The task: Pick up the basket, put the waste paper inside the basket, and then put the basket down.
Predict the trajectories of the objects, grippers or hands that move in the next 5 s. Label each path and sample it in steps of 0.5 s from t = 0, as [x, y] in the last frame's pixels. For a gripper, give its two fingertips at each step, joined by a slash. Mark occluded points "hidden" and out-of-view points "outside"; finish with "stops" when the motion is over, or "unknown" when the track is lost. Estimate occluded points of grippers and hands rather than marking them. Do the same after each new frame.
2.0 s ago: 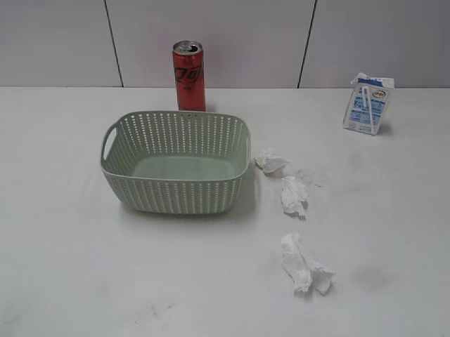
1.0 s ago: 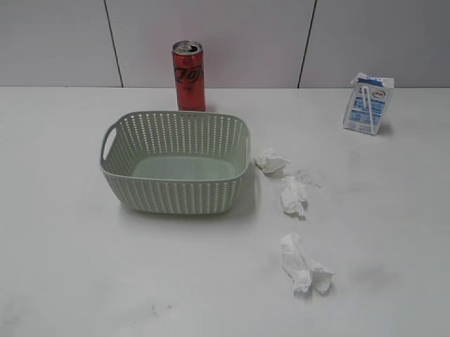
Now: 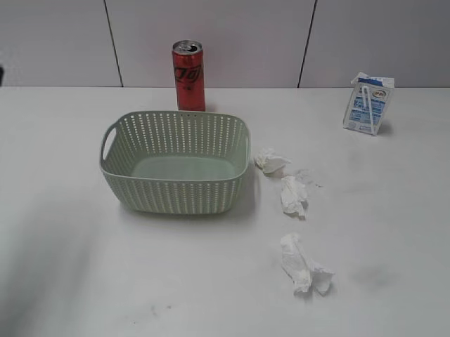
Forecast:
green plastic basket: [176, 161] [176, 162] [177, 162] [178, 162] [176, 157] [161, 169] [149, 190] [150, 186] stops
large crumpled white tissue: [304, 266] [304, 266] [304, 266] [304, 266] [304, 266] [304, 266] [304, 266] [304, 266] [305, 266] [306, 242] [254, 101]
robot's left gripper: outside/[3, 75] [75, 109]/[116, 113] [109, 159]/[146, 161] [126, 159]/[133, 160] [121, 137]/[121, 137] [97, 170]/[97, 170] [89, 183]/[89, 183] [92, 178]/[92, 178] stops
robot's right gripper: outside outside outside outside outside outside [449, 199]/outside [301, 246]/[337, 230] [294, 282]/[325, 267] [306, 268]/[309, 266] [227, 88]/[229, 87]

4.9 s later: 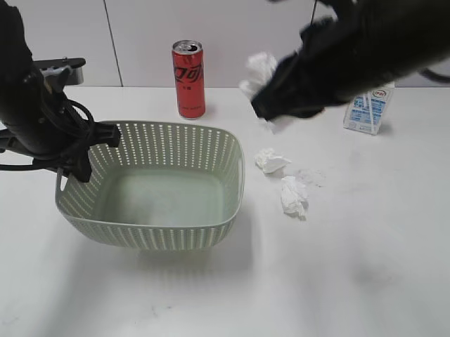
green plastic basket: [151, 184] [151, 184] [146, 186] [144, 188] [143, 190] [144, 190] [144, 188] [144, 188] [141, 191] [126, 196] [122, 198]
large crumpled white tissue: [267, 91] [186, 152] [181, 202] [179, 214] [178, 216] [178, 216] [180, 214] [187, 220] [186, 223] [170, 231] [165, 233]
oblong crumpled white tissue: [294, 196] [294, 196] [294, 196] [293, 197] [292, 198] [289, 160] [206, 95] [167, 189] [151, 205] [136, 211] [132, 213]
small crumpled white tissue: [271, 161] [271, 161] [271, 161] [271, 161] [271, 161] [271, 161] [271, 161] [271, 161] [271, 161] [272, 161] [278, 154]
robot's left gripper: [92, 177]/[92, 177] [92, 177]/[92, 177] [89, 178]/[89, 178] [84, 182]/[84, 182] [83, 183]/[83, 183] [83, 183]/[83, 183] [84, 181]/[85, 181] [84, 181]/[85, 181] [80, 183]/[81, 183] [61, 186]/[62, 186] [62, 186]/[62, 186]
robot's right gripper: [253, 105]/[255, 103] [168, 163]/[184, 152] [216, 121]/[254, 105] [296, 167]/[330, 157] [269, 206]/[299, 197] [282, 198]/[285, 197] [188, 107]/[191, 105] [139, 156]/[177, 129] [262, 90]/[296, 79] [257, 166]/[284, 156] [269, 167]/[277, 164]

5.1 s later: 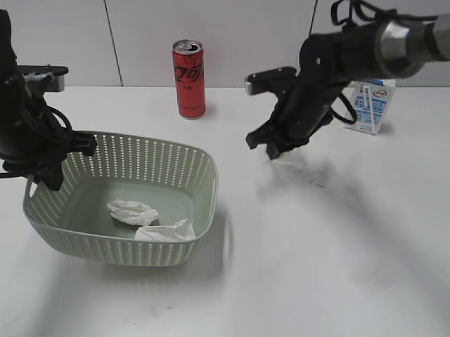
green plastic basket: [122, 198] [148, 176] [148, 177] [161, 169] [207, 148] [213, 170] stops
large crumpled white tissue: [165, 233] [196, 204] [195, 205] [205, 198] [243, 174] [247, 192] stops
oblong crumpled white tissue: [132, 213] [159, 189] [159, 191] [168, 184] [208, 163] [211, 184] stops
small crumpled white tissue: [279, 152] [224, 29] [193, 181] [215, 170] [251, 151] [252, 175] stops
robot's left gripper: [62, 186]/[62, 186] [88, 173]/[89, 173] [88, 175]/[89, 175] [96, 165]/[97, 165] [158, 147]/[158, 147] [148, 172]/[179, 168] [80, 122]/[125, 113] outside outside outside outside
robot's right gripper: [271, 153]/[274, 152] [205, 30]/[207, 29] [155, 160]/[184, 144] [253, 89]/[289, 77] [425, 88]/outside outside outside outside stops

